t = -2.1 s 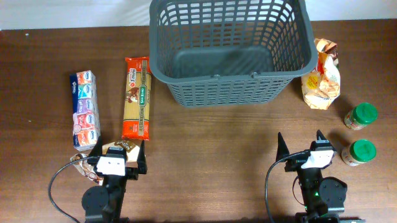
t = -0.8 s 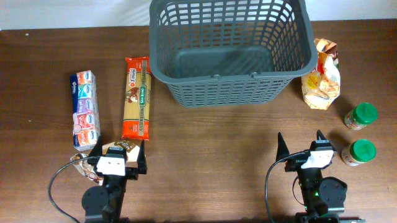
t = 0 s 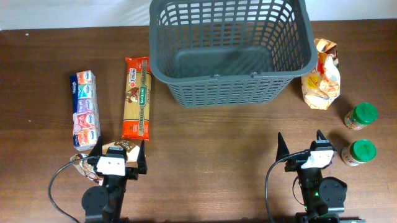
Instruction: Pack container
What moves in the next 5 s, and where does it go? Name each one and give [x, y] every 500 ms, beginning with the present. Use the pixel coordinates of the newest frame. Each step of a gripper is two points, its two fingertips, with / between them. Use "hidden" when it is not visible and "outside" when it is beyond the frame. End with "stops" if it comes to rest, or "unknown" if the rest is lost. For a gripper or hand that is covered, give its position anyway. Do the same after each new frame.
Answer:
robot's left gripper: [107, 139]/[141, 142] [108, 138]/[142, 142] [118, 137]/[151, 145] [120, 141]/[153, 150] [112, 142]/[148, 151] [117, 150]/[151, 158] [117, 151]/[150, 159] [119, 156]/[152, 164] stops
robot's right gripper: [282, 134]/[315, 131] [282, 134]/[315, 131] [281, 133]/[313, 131] [285, 134]/[318, 129] [321, 122]/[367, 121] [373, 93]/outside [367, 74]/outside [385, 65]/outside [372, 54]/outside [325, 57]/[355, 53] [322, 55]/[352, 51]

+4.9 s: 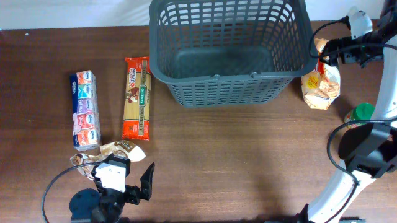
orange snack bag: [321, 74] [321, 74] [321, 74] [321, 74] [321, 74] [321, 74] [321, 74] [322, 74] [327, 65] [348, 32] [341, 13]
robot's right gripper: [322, 58]/[351, 54] [322, 53]/[351, 51] [317, 60]/[344, 60] [312, 69]/[338, 70] [306, 77]/[333, 76] [306, 80]/[332, 79] [310, 81]/[327, 81] [320, 80]/[323, 79] [323, 66]/[327, 67] [351, 32]/[355, 32] outside

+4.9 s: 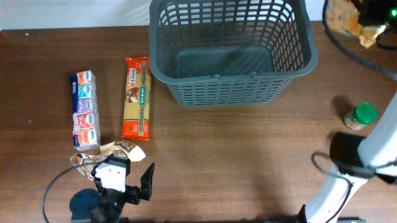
orange snack bag: [354, 14] [292, 11] [258, 14] [265, 31] [264, 51] [253, 64] stops
robot's right gripper: outside outside [259, 12]/[263, 12] [268, 40]/[272, 39] [267, 45]/[273, 44] [256, 40]/[284, 39] [262, 17]/[298, 17] [372, 14]/outside outside [383, 133]/outside [370, 134]/[393, 163]

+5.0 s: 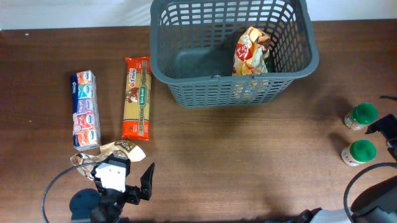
robot's right gripper: [370, 134]/[393, 163] [369, 135]/[392, 163] [357, 122]/[388, 138] [350, 135]/[382, 150] [346, 138]/[378, 153] [352, 145]/[381, 165] [350, 143]/[378, 163] [345, 145]/[372, 164] [344, 145]/[370, 164] [341, 147]/[367, 166] [345, 151]/[361, 163]

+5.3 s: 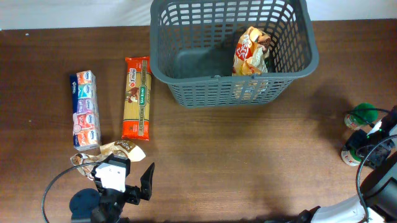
green-lidded jar: [358, 152] [368, 142] [394, 103] [395, 64] hidden hidden hidden hidden [208, 64] stops
robot's right gripper: [345, 151]/[361, 163] [357, 140]/[373, 152] [388, 100]/outside [351, 7]/[368, 15] [233, 9]/[254, 6] [218, 43]/[236, 41] [220, 68]/[236, 66] [218, 73]/[234, 70] [217, 73]/[243, 66] [250, 17]/[286, 13] [372, 13]/outside

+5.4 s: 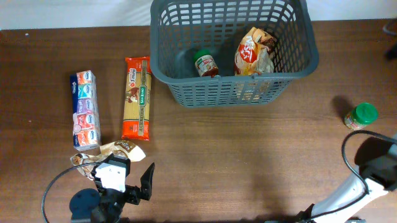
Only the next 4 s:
robot's right gripper: [390, 65]/outside [381, 98]/outside [361, 101]/[383, 125] [358, 106]/[381, 129] [351, 109]/[375, 130] [350, 105]/[374, 125] [346, 105]/[370, 125] [341, 111]/[365, 130] [343, 110]/[368, 128]

